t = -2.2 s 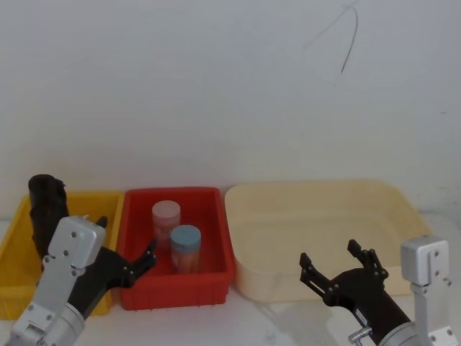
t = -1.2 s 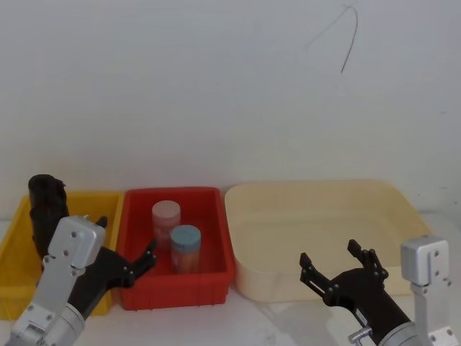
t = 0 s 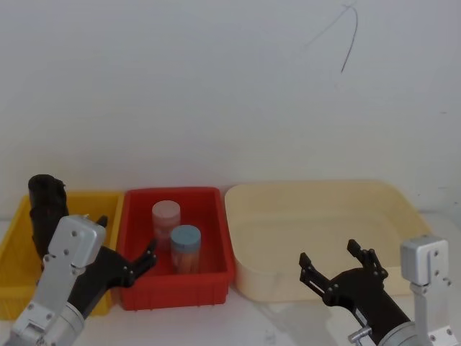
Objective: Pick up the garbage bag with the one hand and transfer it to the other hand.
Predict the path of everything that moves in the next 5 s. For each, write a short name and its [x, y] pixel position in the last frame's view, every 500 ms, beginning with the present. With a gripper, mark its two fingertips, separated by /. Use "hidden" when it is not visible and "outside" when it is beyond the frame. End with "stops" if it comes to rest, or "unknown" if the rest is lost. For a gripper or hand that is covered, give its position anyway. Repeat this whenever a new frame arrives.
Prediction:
left gripper: [104, 218]/[153, 241] [99, 205]/[152, 233] [66, 211]/[122, 236] [14, 228]/[72, 247] [0, 230]/[52, 251] [1, 224]/[54, 243] [3, 219]/[57, 236] [15, 211]/[66, 226] [26, 208]/[68, 219] [32, 208]/[66, 216] [34, 209]/[65, 215]
right gripper: [303, 257]/[352, 244] [279, 248]/[326, 234] [248, 240]/[294, 224] [212, 232]/[257, 215] [193, 228]/[240, 212] [192, 231]/[238, 215] [196, 232]/[242, 216] [201, 229]/[246, 214] [195, 227]/[241, 212] [185, 230]/[230, 215] [164, 241]/[209, 225]

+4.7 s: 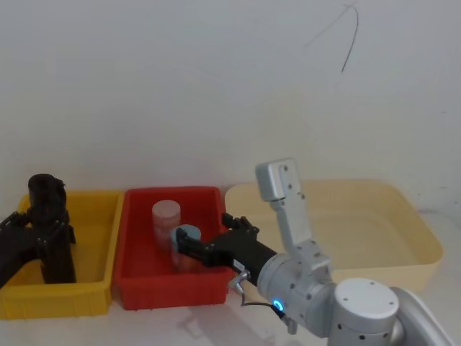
right gripper: [179, 233]/[225, 218] [154, 247]/[198, 229] [152, 240]/[195, 220] [150, 232]/[193, 212] [158, 234]/[200, 213] [163, 247]/[203, 221] [165, 247]/[203, 224] [168, 243]/[201, 225] [170, 239]/[200, 225] [170, 237]/[199, 223] [169, 235]/[198, 220]

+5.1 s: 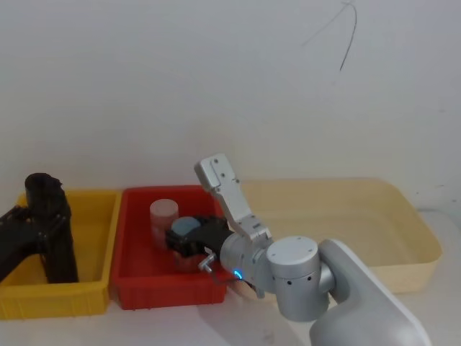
black garbage bag roll: [55, 242] [68, 198] [81, 149] [125, 134] [157, 130] [185, 129] [199, 129] stops
blue-lidded toothpick jar: [187, 244] [197, 205] [239, 160] [302, 164] [312, 192] [309, 226] [320, 243] [328, 244] [328, 244] [328, 244] hidden
left gripper: [33, 205]/[66, 210] [49, 156]/[81, 168] [61, 107]/[94, 118] [105, 92]/[131, 105] [136, 89]/[160, 102] [164, 88]/[187, 101] [178, 88]/[200, 101] stops
right gripper: [169, 235]/[198, 220] [181, 191]/[212, 179] [226, 145]/[258, 137] [290, 148]/[323, 142] [304, 160]/[339, 154] [305, 175]/[344, 166] [303, 182]/[344, 172] [282, 181]/[324, 168] [239, 178]/[279, 157] [200, 163]/[241, 142] [183, 150]/[227, 133]

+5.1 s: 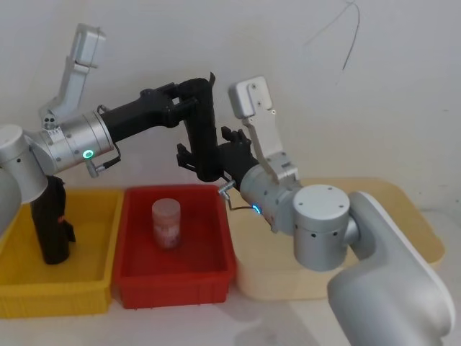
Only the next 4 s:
black garbage bag roll: [201, 129] [200, 129] [199, 129] [197, 129] [203, 128] [238, 123] [291, 161] [320, 226] [330, 233]
right gripper: [180, 148]/[225, 131] [175, 142]/[216, 130] [178, 139]/[212, 131] [180, 137]/[211, 131] [185, 135]/[217, 130] [220, 127]/[252, 125] [268, 125]/[306, 123] [286, 126]/[331, 122] [292, 127]/[338, 123]

